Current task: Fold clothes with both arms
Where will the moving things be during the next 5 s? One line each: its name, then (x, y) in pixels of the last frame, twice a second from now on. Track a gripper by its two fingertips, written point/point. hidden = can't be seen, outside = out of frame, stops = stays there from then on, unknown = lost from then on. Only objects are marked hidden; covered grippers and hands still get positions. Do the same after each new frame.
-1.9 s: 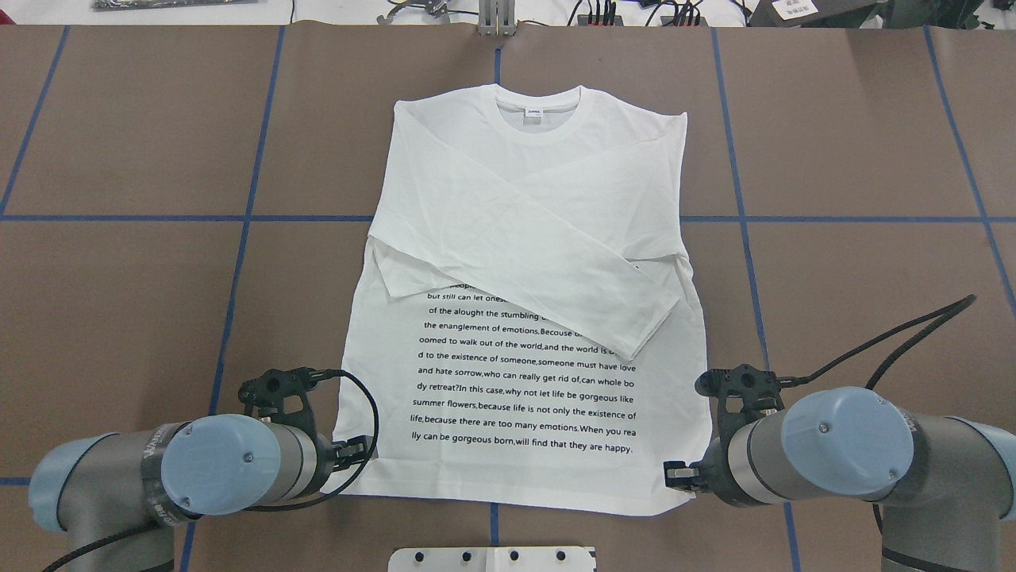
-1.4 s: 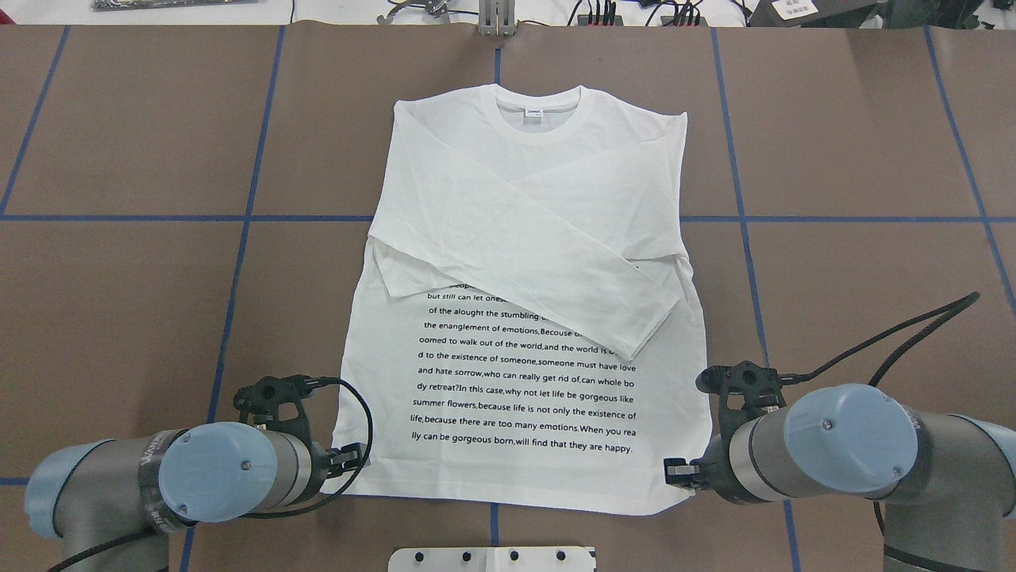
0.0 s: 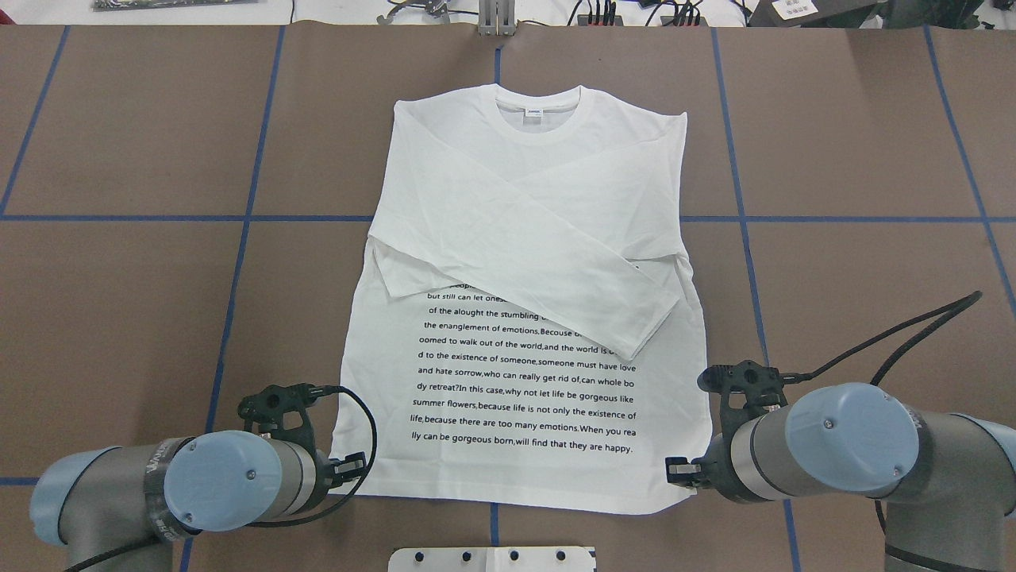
white long-sleeved shirt: (529, 305) (528, 306) (527, 306) (527, 307) (511, 330) (488, 368) (479, 380) (477, 368) (478, 338) (478, 316) (479, 309)
robot's left gripper: (313, 482)/(351, 472) (321, 482)/(347, 475) (336, 479)/(342, 478) (334, 482)/(337, 481) (312, 505)/(315, 505) outside outside (273, 561)/(276, 560) (255, 451)/(258, 451) (254, 394)/(258, 393) (274, 346)/(277, 345)
robot's right gripper: (688, 479)/(691, 479) (688, 479)/(691, 479) (690, 479)/(692, 479) (688, 476)/(691, 477) (688, 488)/(690, 488) (692, 530)/(694, 531) (693, 549)/(696, 549) (678, 485)/(680, 486) (665, 415)/(667, 415) (679, 353)/(681, 353) (658, 309)/(661, 310)

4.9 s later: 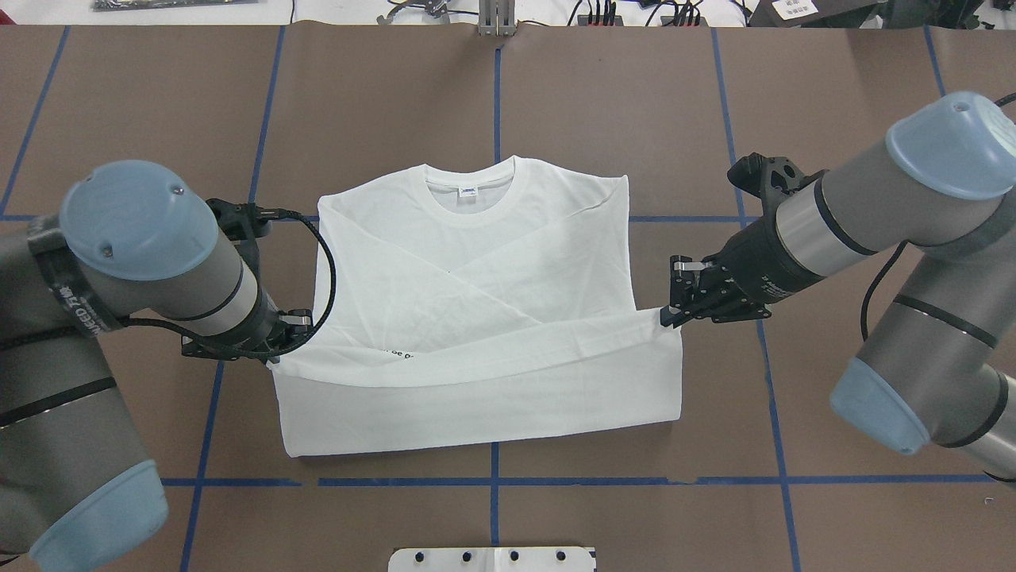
white long-sleeved shirt: (479, 311) (478, 302) (476, 292) (476, 283) (476, 277) (475, 272) stops
robot's left gripper: (270, 355)/(273, 355) (265, 306)/(268, 306) (274, 266)/(277, 265) (286, 234)/(288, 233) (291, 214)/(294, 214) (294, 208)/(297, 208) (286, 205)/(288, 204) (284, 203)/(287, 202) (293, 198)/(296, 197) stops
robot's right gripper: (663, 319)/(665, 320) (660, 266)/(662, 267) (648, 212)/(651, 213) (632, 179)/(634, 180) (625, 165)/(627, 166) (629, 157)/(631, 158) (633, 157)/(636, 158) (631, 154)/(633, 155) (622, 150)/(624, 151) (614, 154)/(616, 155) (614, 158)/(616, 159)

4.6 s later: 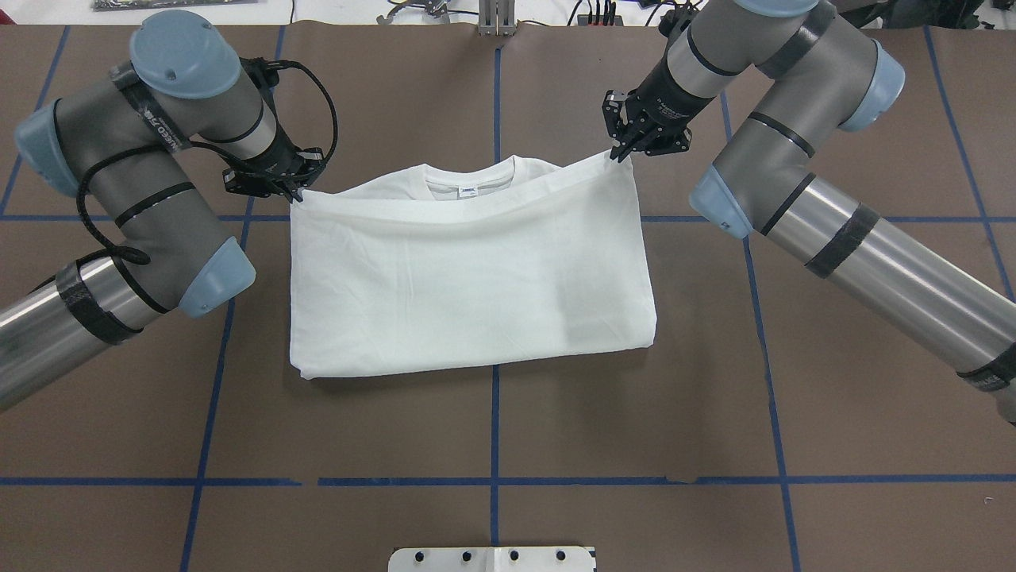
white long-sleeved shirt: (472, 268) (472, 270) (473, 271) (473, 272) (473, 272) (473, 272) (473, 272) (473, 272) (479, 274) (519, 286) (580, 321)
robot's left gripper: (295, 197)/(297, 197) (298, 197)/(300, 197) (277, 200)/(323, 189) (266, 196)/(325, 182) (267, 188)/(327, 173) stops
robot's right gripper: (614, 155)/(616, 156) (613, 159)/(616, 160) (598, 162)/(626, 175) (610, 187)/(661, 208) (617, 261)/(668, 277) (616, 315)/(671, 327) (611, 338)/(665, 347) (628, 343)/(658, 349) (649, 347)/(649, 347) (697, 342)/(698, 342) (769, 400)/(769, 400)

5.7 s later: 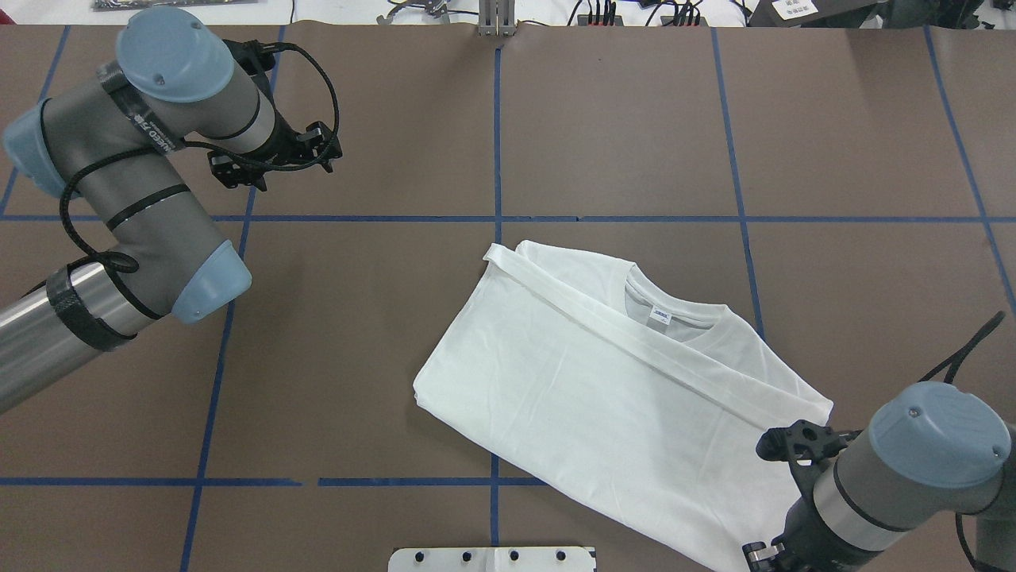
robot's left gripper: (266, 184)/(326, 168) (276, 192)/(336, 176) (332, 256)/(393, 239) (376, 363)/(438, 341) (404, 435)/(464, 411) (410, 430)/(464, 407) (415, 413)/(457, 395) (413, 401)/(450, 384) (418, 400)/(452, 385) (435, 398)/(445, 394) (425, 366)/(427, 366)
robot's right gripper: outside outside (650, 474)/(715, 477) (673, 359)/(735, 368) (682, 318)/(744, 328) (680, 315)/(742, 325) (680, 314)/(742, 324) (682, 311)/(744, 321) (685, 307)/(746, 318) stops

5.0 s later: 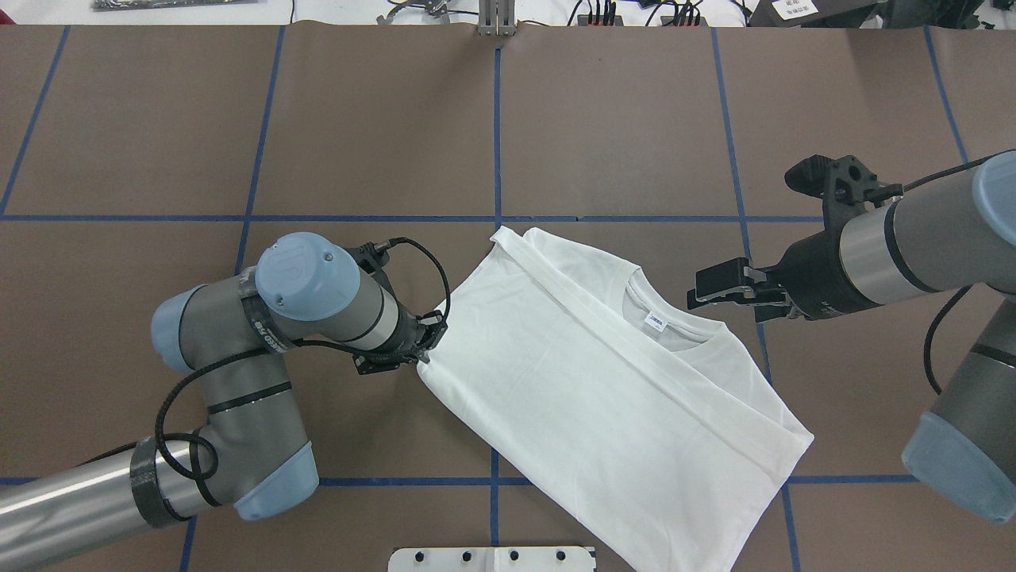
white long-sleeved shirt: (610, 399) (579, 379) (544, 332) (537, 311) (530, 290) (525, 277) stops
robot's left gripper: (423, 362)/(425, 361) (401, 285)/(403, 284) (395, 210)/(397, 209) (421, 160)/(422, 160) (436, 135)/(437, 135) (436, 129)/(444, 127) (409, 117)/(453, 104) (376, 110)/(427, 95) (316, 159)/(370, 143) (290, 190)/(345, 174) (292, 197)/(347, 180)
robot's right gripper: (690, 302)/(752, 313) (690, 301)/(752, 312) (691, 292)/(753, 303) (691, 288)/(753, 300) (691, 288)/(752, 300) (690, 287)/(752, 298) (685, 288)/(747, 299) (646, 322)/(709, 326) (573, 355)/(637, 347) (543, 391)/(602, 369) (559, 412)/(614, 383)

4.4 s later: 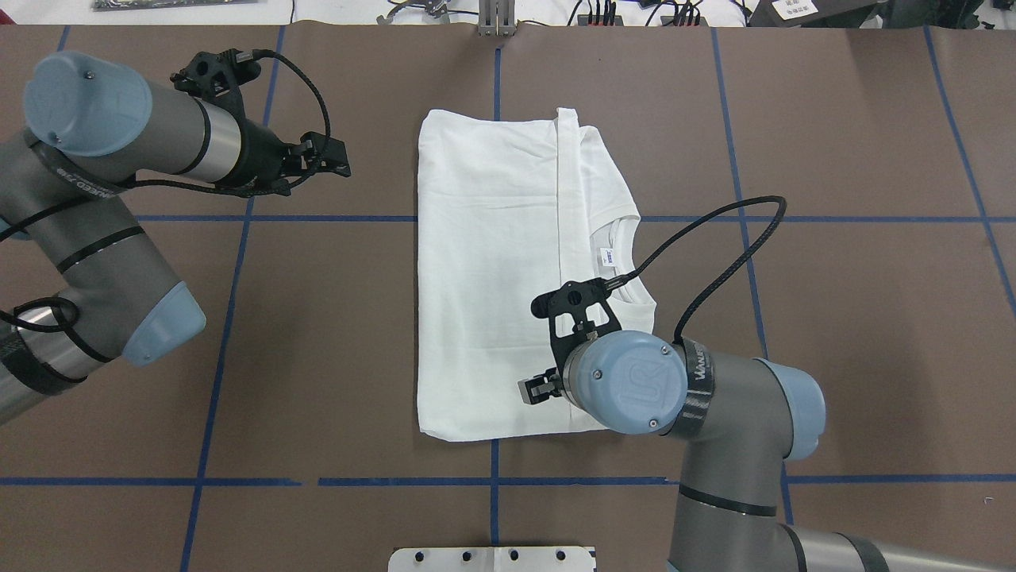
robot's left gripper: (292, 186)/(347, 169) (292, 196)/(347, 179) (293, 199)/(349, 182) (299, 200)/(354, 184) (306, 198)/(361, 183) (317, 194)/(372, 179) (322, 194)/(378, 178) stops
robot's right gripper: (543, 379)/(604, 360) (554, 408)/(610, 381) (563, 415)/(617, 386) (566, 416)/(618, 386) (578, 401)/(630, 370) (629, 384)/(681, 352) (666, 378)/(720, 346) (602, 354)/(657, 322) (582, 375)/(634, 342) (585, 389)/(636, 355) (588, 400)/(638, 366)

